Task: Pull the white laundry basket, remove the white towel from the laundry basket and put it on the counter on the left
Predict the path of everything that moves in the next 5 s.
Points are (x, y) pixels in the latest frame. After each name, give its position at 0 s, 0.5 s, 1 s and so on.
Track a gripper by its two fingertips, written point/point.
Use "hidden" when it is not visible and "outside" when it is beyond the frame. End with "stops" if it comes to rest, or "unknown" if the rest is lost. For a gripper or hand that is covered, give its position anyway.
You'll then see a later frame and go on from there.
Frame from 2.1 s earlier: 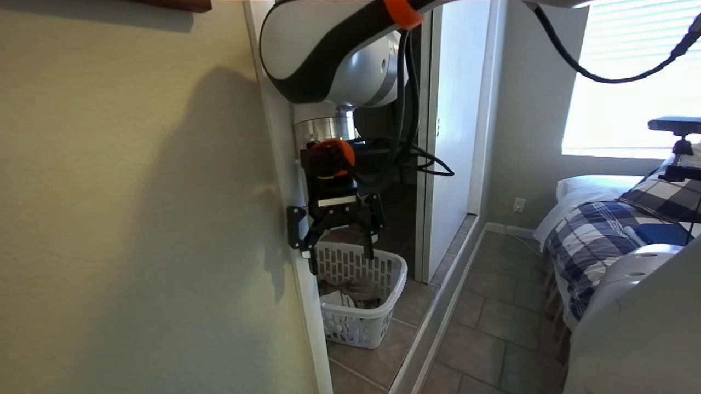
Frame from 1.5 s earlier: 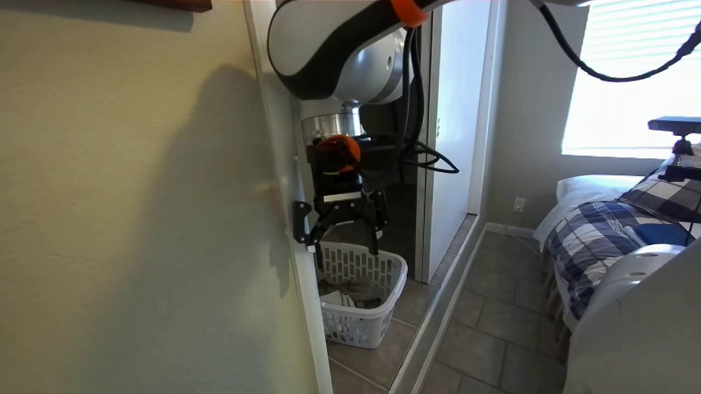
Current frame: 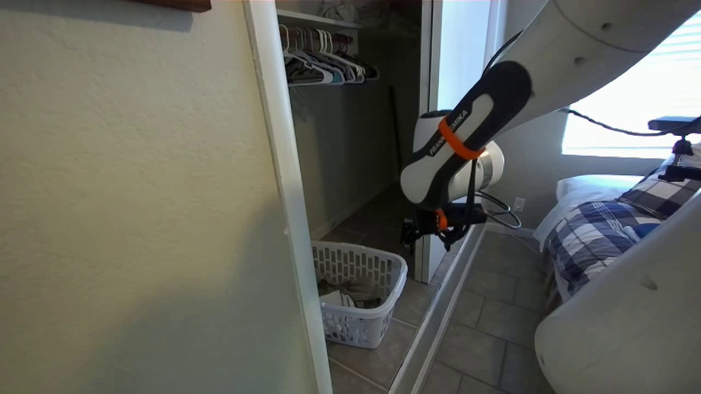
gripper: (445, 247)/(412, 252) (444, 248)/(411, 253) (445, 249)/(411, 253) (441, 260)/(409, 260) (431, 278)/(402, 273) (421, 294)/(395, 289) (413, 300)/(389, 295) (414, 300)/(390, 295) (410, 311)/(387, 303) (396, 309)/(376, 296) (397, 314)/(383, 304)

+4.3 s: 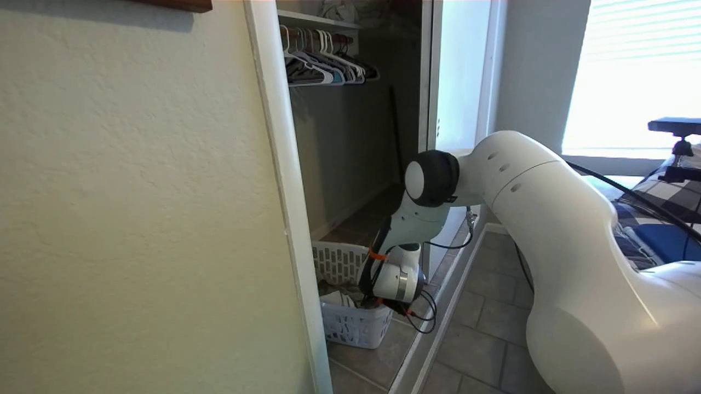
white laundry basket: (355, 293) (355, 293) (357, 296) (367, 302) (376, 309) (382, 314) stops
white striped towel: (336, 304) (336, 304) (337, 305) (348, 314) (360, 322) (367, 327) stops
gripper: (399, 311)/(378, 300) (398, 311)/(381, 300) (393, 313)/(386, 309) (397, 317)/(396, 316) (412, 329)/(411, 329) (435, 343)/(434, 342) (435, 342)/(435, 342) (434, 343)/(430, 340) (434, 342)/(419, 328) (432, 349)/(409, 331) (430, 304)/(406, 291)

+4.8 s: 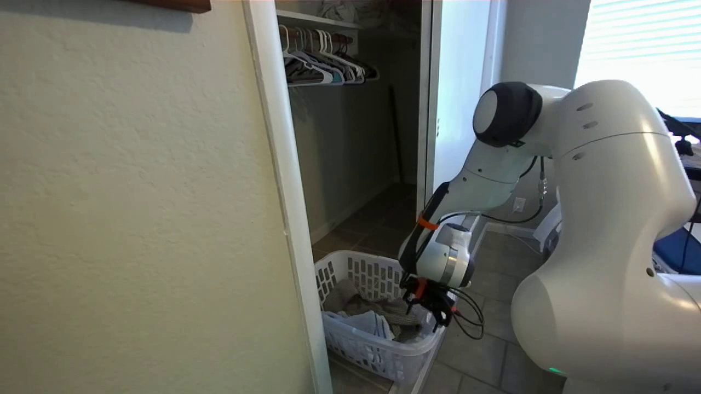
gripper: (434, 331)/(409, 315) (410, 279)/(387, 268) (376, 292)/(356, 283) (373, 294)/(353, 285) (375, 308)/(355, 304) (367, 310)/(349, 316) (365, 310)/(352, 322) (342, 301)/(331, 317) (346, 311)/(336, 327) (355, 317)/(347, 332) (352, 328)/(349, 334)

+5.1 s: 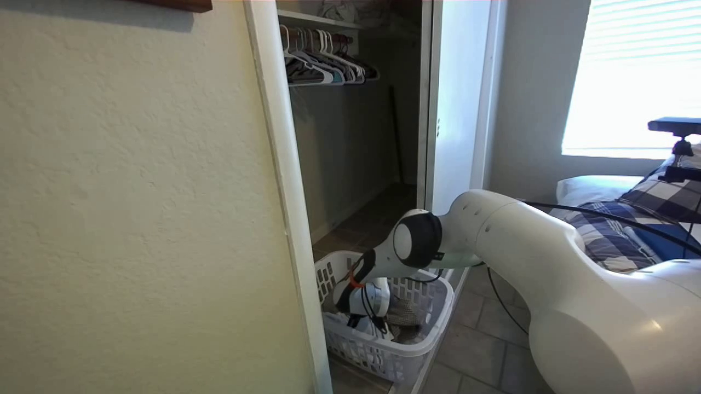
white striped towel: (363, 329) (363, 329) (361, 327) (357, 316) (350, 293) (347, 264) (335, 228) (332, 218) (330, 198) (313, 155) (290, 143)
gripper: (351, 329)/(349, 334) (352, 336)/(352, 337) (354, 325)/(353, 326) (352, 293)/(351, 294) (347, 258)/(346, 259) (343, 214)/(341, 214) (335, 163)/(334, 163) (328, 150)/(326, 150) (324, 140)/(323, 139) (298, 71)/(297, 70) (267, 66)/(266, 66)

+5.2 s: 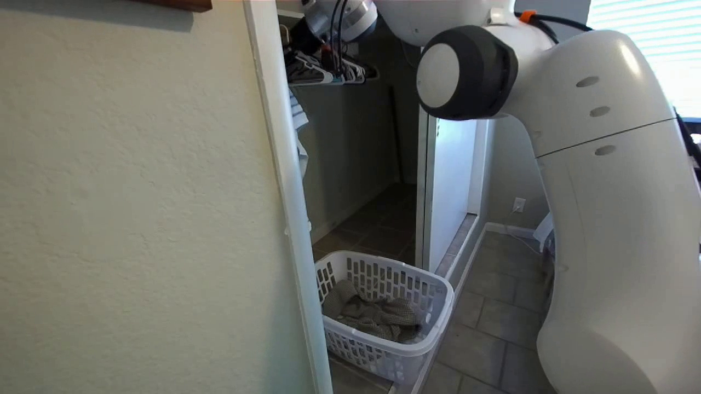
gripper: (266, 74)/(265, 74) (266, 91)/(266, 92) (232, 96)/(232, 97) (193, 87)/(192, 87) (164, 64)/(163, 64) (161, 63)/(161, 63) (198, 114)/(198, 114) (200, 117)/(199, 118) (219, 139)/(219, 140) (226, 146)/(225, 148) (255, 122)/(253, 129)

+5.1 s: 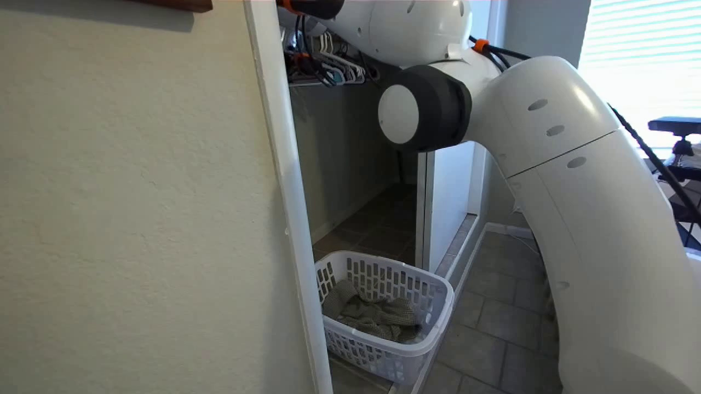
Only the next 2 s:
gripper: (263, 114)/(259, 120) (304, 93)/(293, 95) (332, 59)/(314, 64) (318, 51)/(291, 61) (319, 54)/(284, 60)

